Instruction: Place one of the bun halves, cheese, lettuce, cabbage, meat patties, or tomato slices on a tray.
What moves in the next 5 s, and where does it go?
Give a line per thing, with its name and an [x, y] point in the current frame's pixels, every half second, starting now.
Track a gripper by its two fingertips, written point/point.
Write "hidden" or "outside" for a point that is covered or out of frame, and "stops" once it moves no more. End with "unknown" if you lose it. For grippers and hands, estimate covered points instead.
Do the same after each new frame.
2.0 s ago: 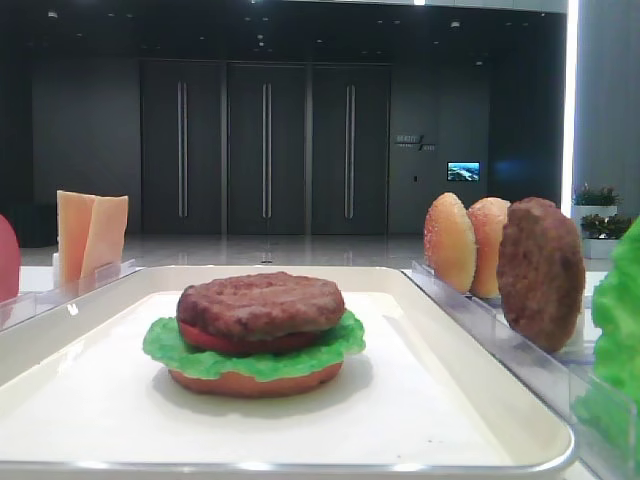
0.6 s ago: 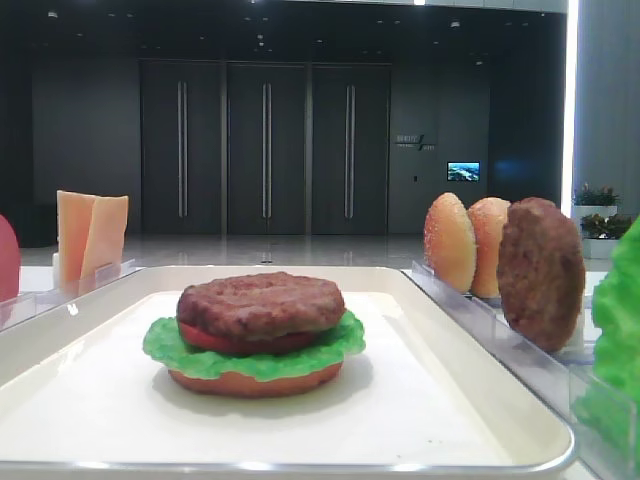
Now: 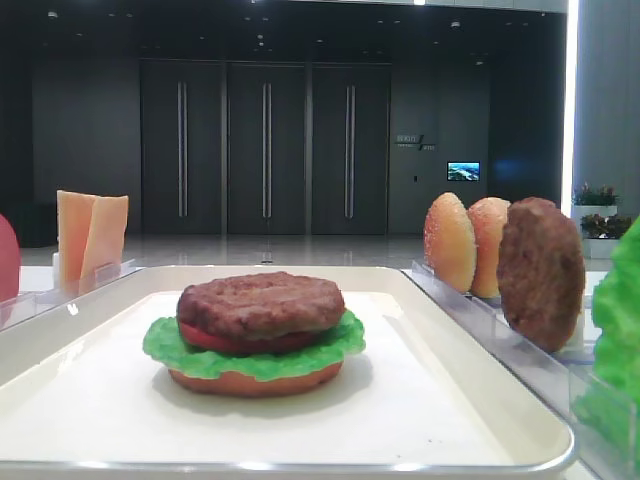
orange cheese slice: [102, 245] [102, 245] [102, 245] [102, 245] [102, 245] [102, 245] [102, 245] [103, 248] [95, 230] [81, 196] [67, 161]
robot's left gripper: outside outside outside/[43, 124] [54, 122]/[125, 120] [78, 177]/[144, 173] [98, 179]/[162, 172] [107, 206]/[169, 199] [123, 217]/[136, 216] [118, 221]/[122, 221] [143, 144]/[145, 144] [100, 114]/[102, 113]

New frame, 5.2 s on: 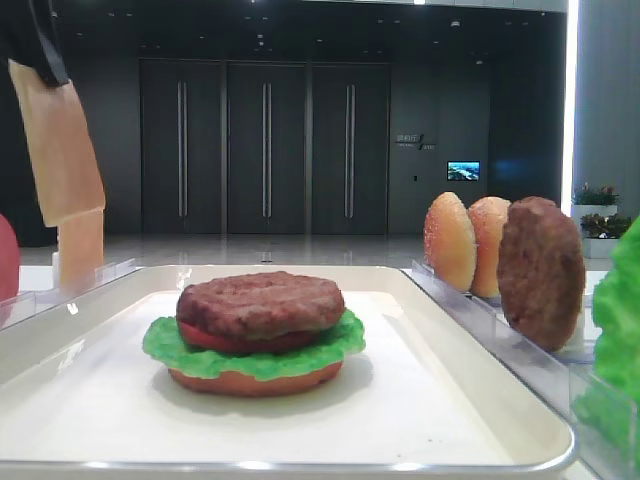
orange cheese slice: [60, 144] [164, 100] [241, 144] [264, 177] [260, 209] [252, 244] [244, 280] [242, 288] stops
robot's left gripper: [43, 96]/[46, 95] [153, 46]/[155, 44] [236, 106]/[237, 104] [244, 123]/[246, 121] [253, 171]/[255, 168] [236, 198]/[239, 194] [193, 246]/[248, 186] [134, 184]/[191, 145] outside/[52, 74] outside outside

